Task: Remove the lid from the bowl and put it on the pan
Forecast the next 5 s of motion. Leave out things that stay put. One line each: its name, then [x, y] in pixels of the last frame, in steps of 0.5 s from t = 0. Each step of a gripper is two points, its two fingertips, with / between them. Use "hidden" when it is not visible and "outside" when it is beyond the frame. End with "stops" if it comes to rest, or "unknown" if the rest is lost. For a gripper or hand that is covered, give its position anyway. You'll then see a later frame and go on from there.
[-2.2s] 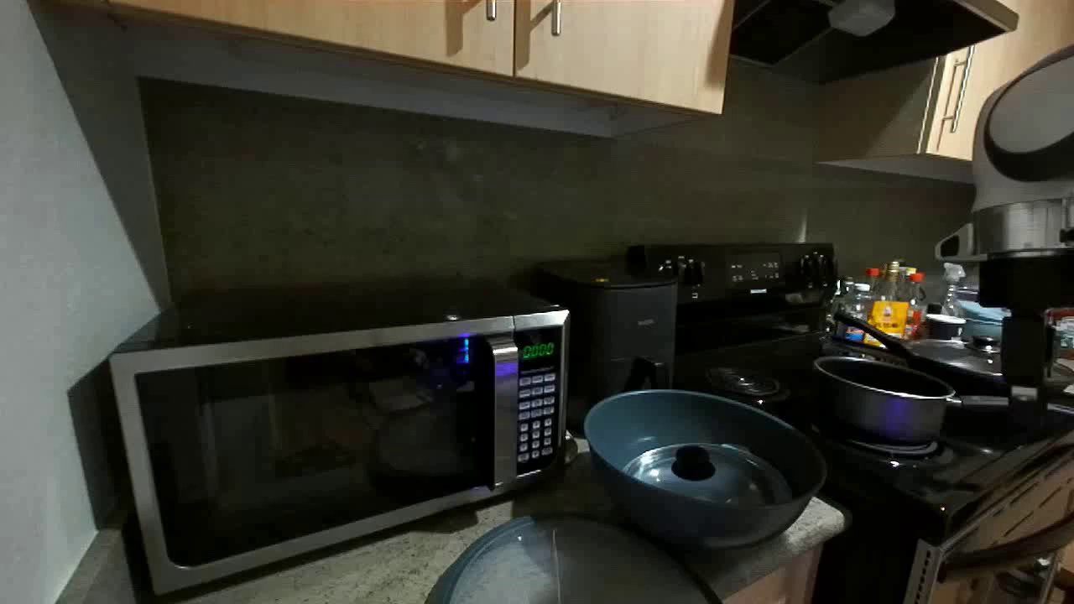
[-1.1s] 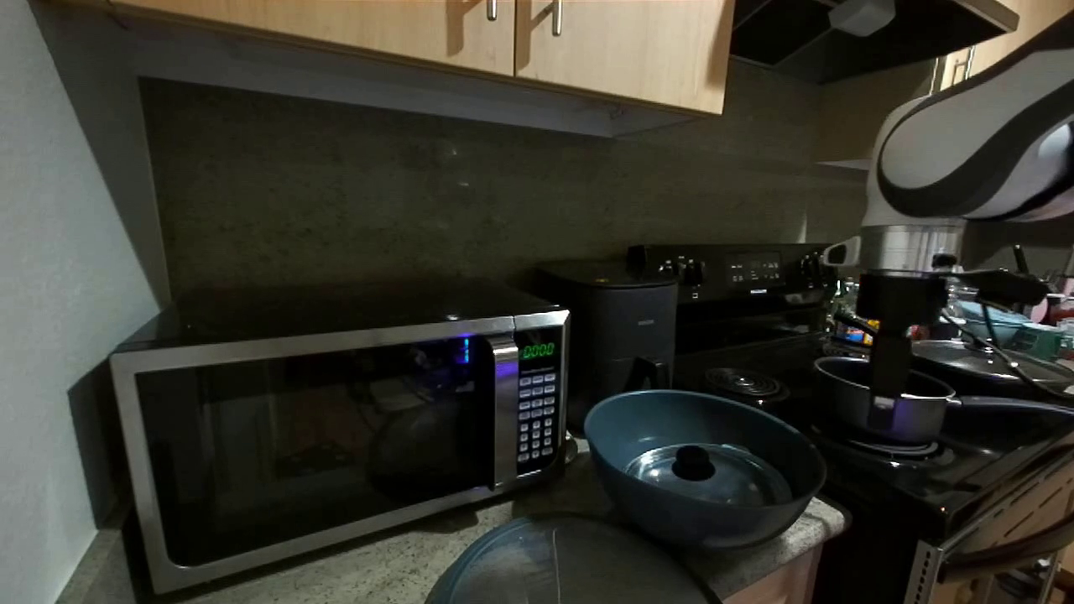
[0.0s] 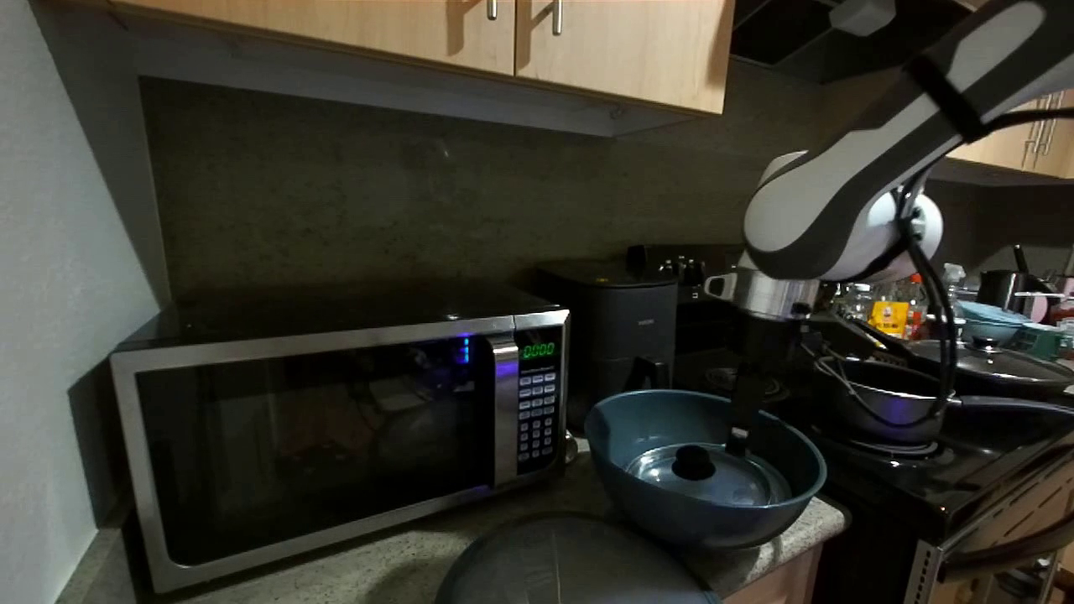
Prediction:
gripper: [742, 424]/[736, 450] [714, 439]/[706, 465] [714, 449]/[705, 474] [700, 450]/[690, 473] [664, 459]/[656, 482] [670, 455]/[660, 482] [693, 457]/[682, 484] [702, 458]/[687, 484] [696, 459]/[684, 478] [685, 460]/[677, 469] [657, 429]/[657, 429]

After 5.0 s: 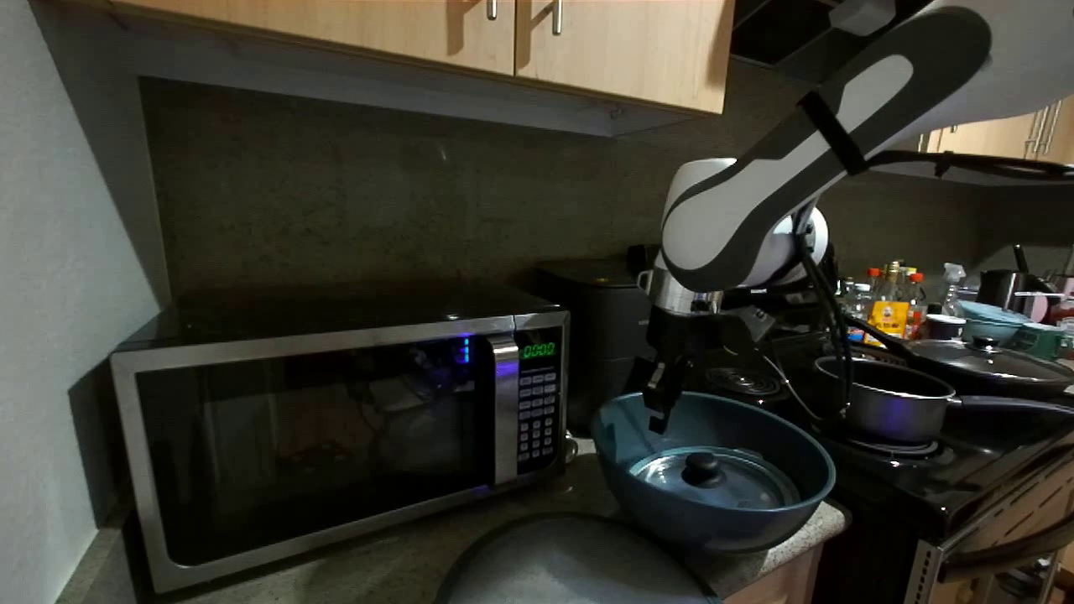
gripper: [657, 429]/[657, 429] [664, 427]/[656, 435] [696, 432]/[674, 448] [710, 423]/[684, 441] [740, 436]/[711, 450] [741, 452]/[712, 466] [732, 453]/[706, 469] [725, 450]/[702, 466] [725, 462]/[703, 477] [711, 463]/[699, 471] [708, 461]/[696, 468]

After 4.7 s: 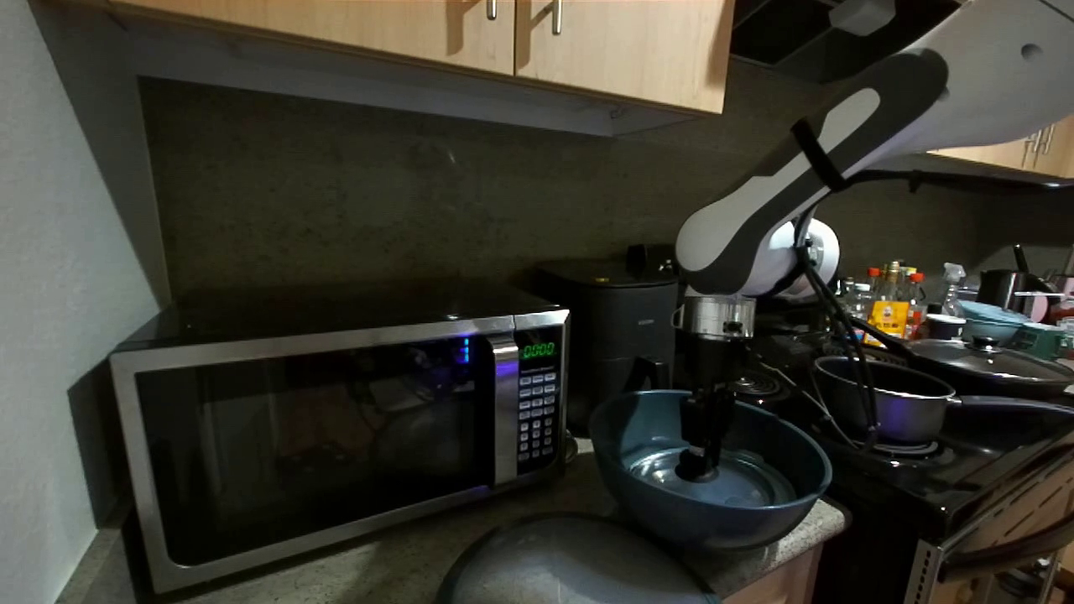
glass lid with black knob: [701, 480] [688, 471] [641, 409] [650, 391] [708, 349] [723, 348] [750, 336] [802, 323] [845, 318] [866, 334] [877, 347]
gripper: [710, 463]/[698, 470] [700, 455]/[688, 462] [655, 382]/[643, 390] [662, 365]/[650, 373] [721, 327]/[703, 333] [733, 329]/[712, 334] [771, 314]/[748, 314] [865, 297]/[838, 291] [860, 303]/[832, 296] [888, 329]/[860, 319] [906, 338]/[878, 327]

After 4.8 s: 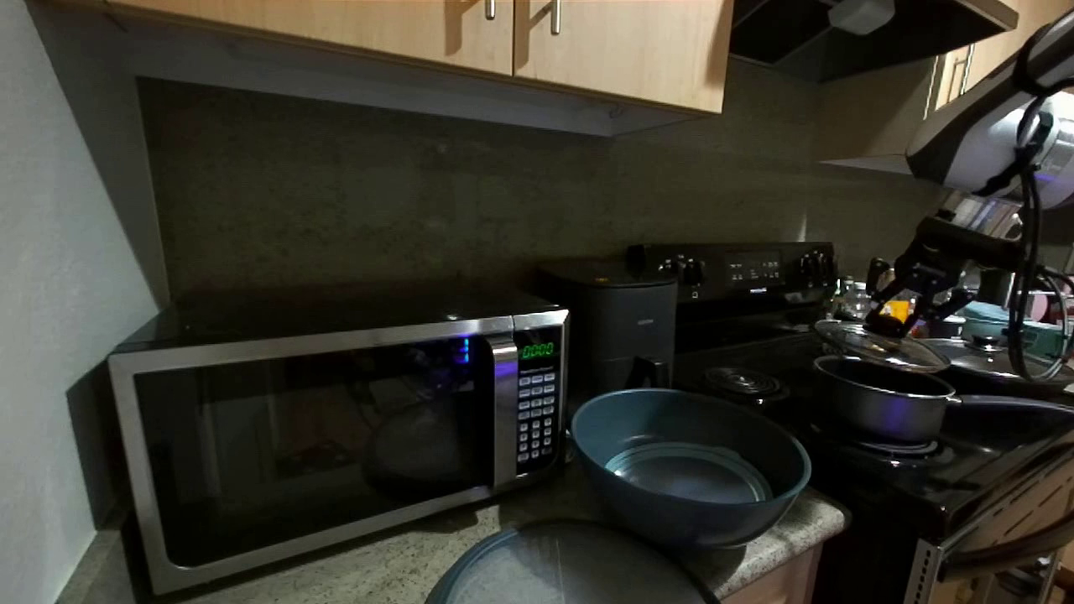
glass lid with black knob: [879, 344] [874, 353] [868, 361] [860, 361] [864, 364] [878, 366] [893, 369] [884, 355] [878, 330] [912, 324] [941, 352]
grey saucepan: [886, 399] [886, 399] [886, 399] [886, 399] [886, 399] [895, 401] [906, 403] stops
gripper: [898, 335]/[870, 324] [911, 346]/[883, 335] [885, 355]/[858, 345] [870, 353]/[843, 344] [876, 353]/[847, 345] [876, 353]/[848, 345] [911, 357]/[880, 350] [895, 352]/[866, 343] [887, 318]/[860, 309] [929, 310]/[897, 301] [964, 337]/[928, 328]

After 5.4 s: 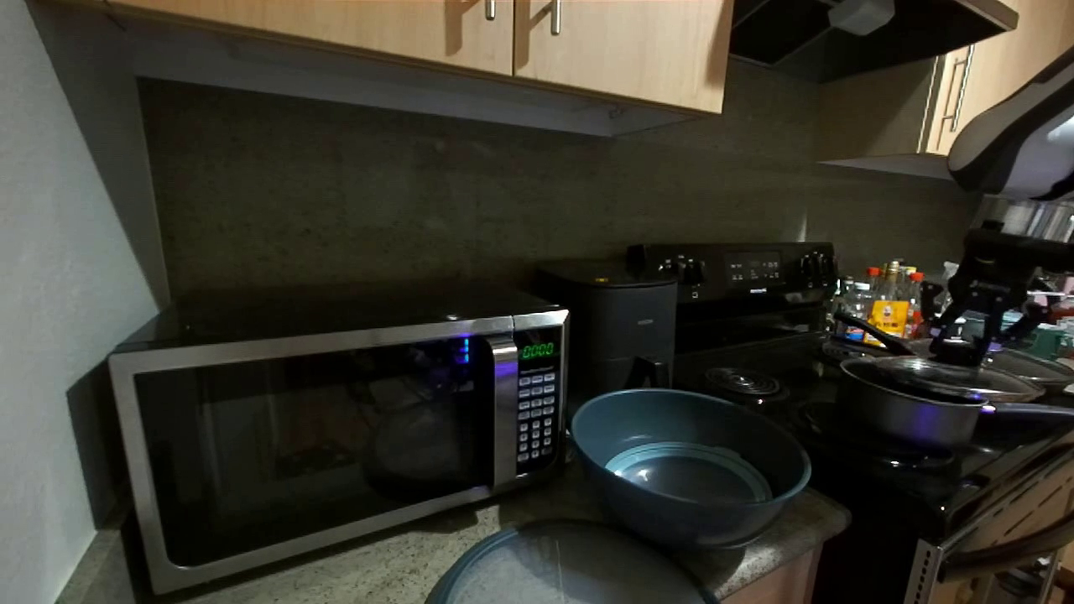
glass lid with black knob: [950, 376] [931, 381] [912, 369] [911, 372] [903, 372] [894, 371] [888, 373] [881, 374] [876, 376] stops
grey saucepan: [913, 404] [913, 404] [913, 404] [911, 404] [903, 402] [896, 401] [890, 401] [884, 401] [879, 401] stops
gripper: [972, 362]/[935, 353] [954, 369]/[919, 360] [921, 352]/[890, 342] [935, 361]/[904, 351] [943, 364]/[911, 354] [907, 363]/[877, 354] [896, 364]/[866, 355] [898, 366]/[859, 355] [911, 365]/[850, 349] [898, 370]/[861, 361] [883, 368]/[877, 366]

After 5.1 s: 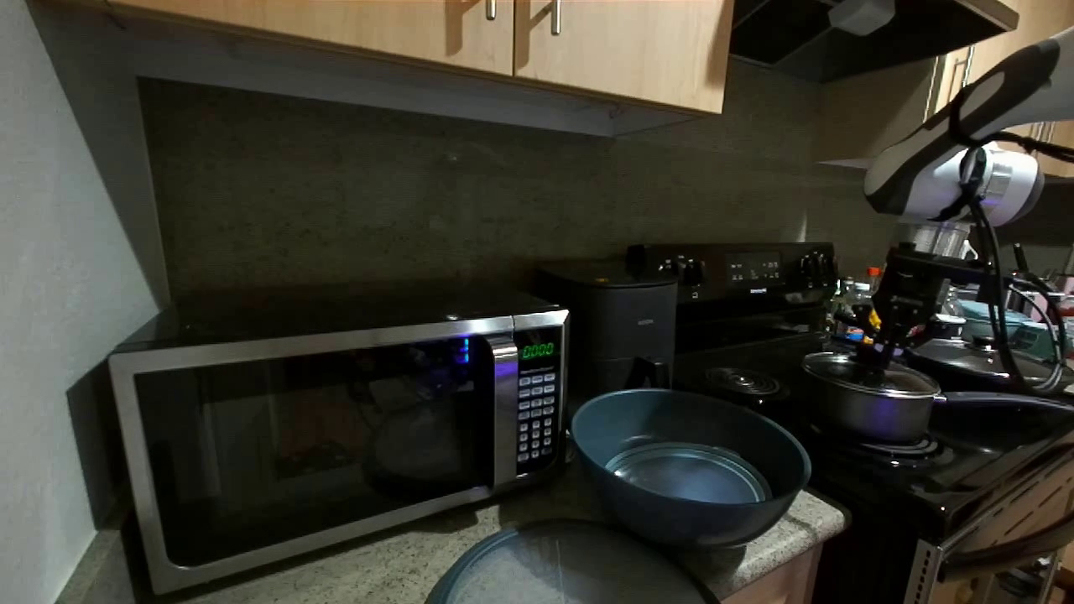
gripper: [881, 367]/[880, 367] [908, 369]/[879, 363] [921, 370]/[871, 360] [925, 362]/[864, 349] [919, 357]/[859, 345] [912, 355]/[861, 344] [900, 352]/[860, 343] [910, 351]/[852, 338] [909, 356]/[850, 343] [896, 359]/[856, 350] [878, 359]/[867, 357]

